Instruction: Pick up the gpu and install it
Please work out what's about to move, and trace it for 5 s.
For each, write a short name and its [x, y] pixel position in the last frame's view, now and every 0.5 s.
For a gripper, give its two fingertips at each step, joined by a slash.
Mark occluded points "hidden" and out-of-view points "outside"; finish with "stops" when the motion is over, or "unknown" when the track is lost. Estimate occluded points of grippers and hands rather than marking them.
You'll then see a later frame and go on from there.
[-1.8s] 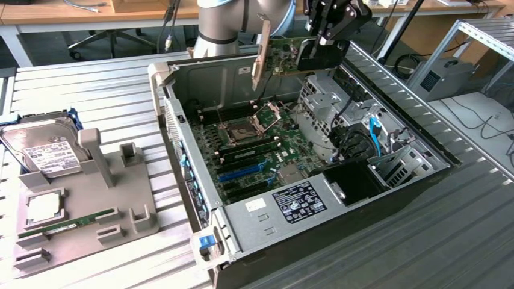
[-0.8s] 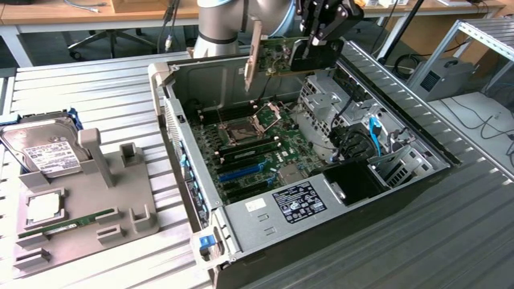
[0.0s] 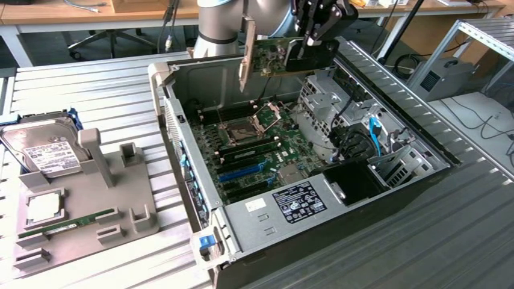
green graphics card: [288, 55] [285, 55] [282, 55] [279, 55] [277, 57] [276, 59] [276, 61] [275, 63] [274, 67] [273, 70] [272, 74]
gripper: [300, 46]/[305, 52] [296, 46]/[301, 53] [293, 46]/[298, 53] [290, 46]/[295, 53] [289, 46]/[294, 53] [288, 48]/[293, 55] [287, 51]/[292, 58] [286, 54]/[291, 61] [285, 57]/[290, 64] [284, 62]/[289, 68] [283, 66]/[288, 73]

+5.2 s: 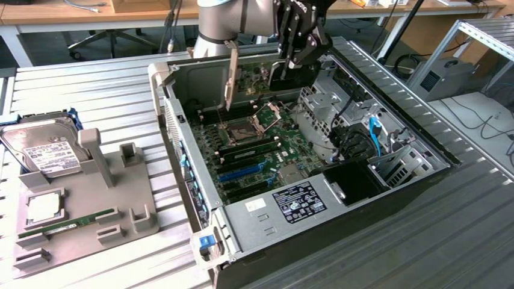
green graphics card: [271, 75] [271, 79] [270, 81] [270, 84] [269, 87] [269, 89] [267, 91] [267, 93] [266, 95] [266, 97] [265, 99]
gripper: [283, 67]/[287, 74] [282, 70]/[287, 77] [281, 73]/[285, 80] [280, 75]/[285, 82] [280, 78]/[284, 85] [279, 80]/[283, 87] [278, 82]/[283, 89] [278, 84]/[282, 91] [278, 85]/[282, 92] [277, 87]/[281, 94] [276, 91]/[280, 97]

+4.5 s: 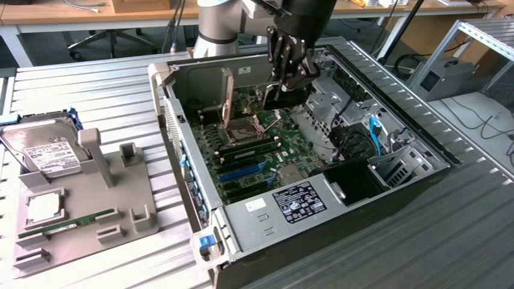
green graphics card: [266, 97] [265, 99] [265, 102] [265, 103] [264, 105] [264, 106] [264, 107] [265, 109] [266, 111] [267, 113] [267, 115]
gripper: [277, 87]/[281, 94] [276, 91]/[280, 97] [275, 92]/[279, 99] [275, 94]/[279, 101] [274, 96]/[278, 102] [274, 97]/[278, 104] [274, 98]/[278, 105] [275, 100]/[279, 107] [276, 102]/[281, 109] [278, 105]/[282, 112] [279, 106]/[283, 113]

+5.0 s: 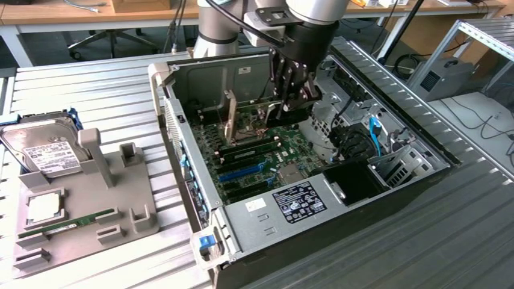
green graphics card: [267, 115] [268, 116] [268, 117] [268, 118] [268, 121] [268, 124] [267, 127] [266, 129] [265, 131] [264, 133] [262, 135]
gripper: [279, 106]/[283, 113] [279, 107]/[283, 114] [279, 107]/[283, 114] [279, 109]/[283, 116] [277, 113]/[281, 120] [276, 115]/[280, 122] [276, 118]/[280, 125] [275, 120]/[279, 127] [274, 122]/[278, 129] [273, 123]/[277, 130] [272, 125]/[276, 132]

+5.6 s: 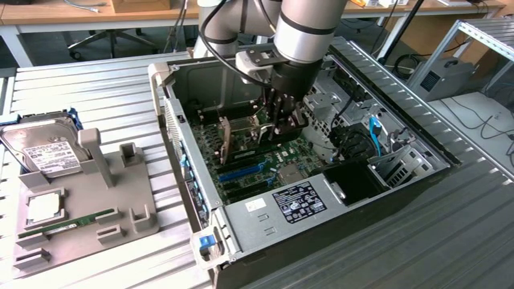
green graphics card: [261, 136] [260, 138] [259, 139] [258, 140] [257, 142] [255, 143] [252, 146] [249, 148] stops
gripper: [271, 127]/[275, 134] [269, 128]/[273, 135] [268, 129]/[272, 136] [267, 131]/[271, 138] [265, 132]/[269, 139] [264, 134]/[268, 141] [261, 138]/[265, 145] [257, 141]/[261, 148] stops

